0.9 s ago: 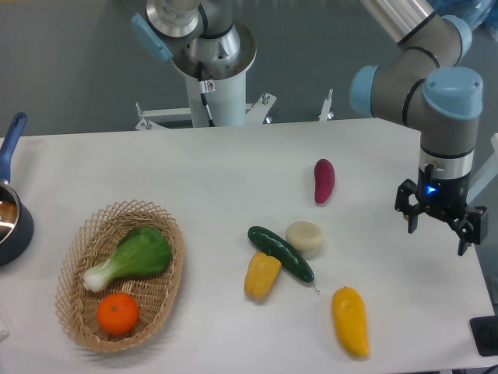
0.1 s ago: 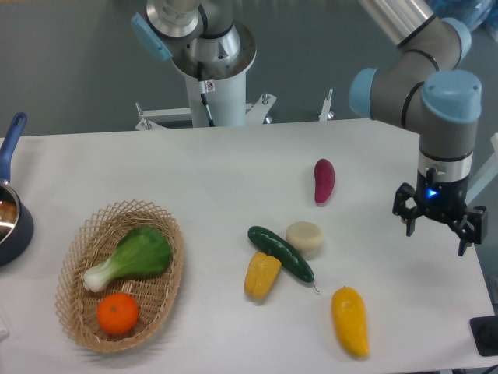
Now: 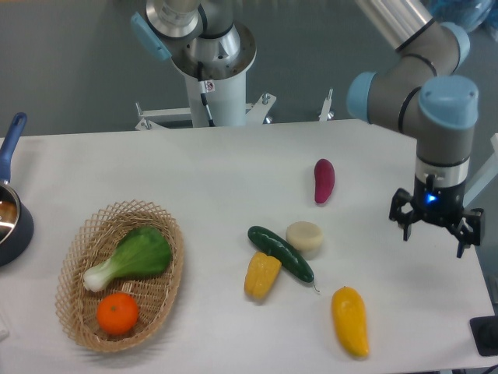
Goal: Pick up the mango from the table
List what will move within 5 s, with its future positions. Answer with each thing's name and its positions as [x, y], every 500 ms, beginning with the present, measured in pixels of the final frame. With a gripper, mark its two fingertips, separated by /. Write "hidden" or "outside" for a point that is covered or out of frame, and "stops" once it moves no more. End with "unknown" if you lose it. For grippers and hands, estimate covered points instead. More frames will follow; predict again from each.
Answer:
yellow mango: [350, 322] [350, 322] [350, 322] [350, 322] [350, 322] [350, 322] [350, 322] [350, 322] [351, 322] [352, 323] [352, 332]
black two-finger gripper: [405, 240]/[459, 257] [379, 270]/[433, 284] [353, 301]/[407, 311] [333, 320]/[385, 327] [322, 322]/[372, 328] [318, 321]/[368, 327] [320, 319]/[369, 325] [322, 317]/[372, 322] [327, 315]/[371, 320] [334, 316]/[369, 320] [332, 323]/[372, 328]

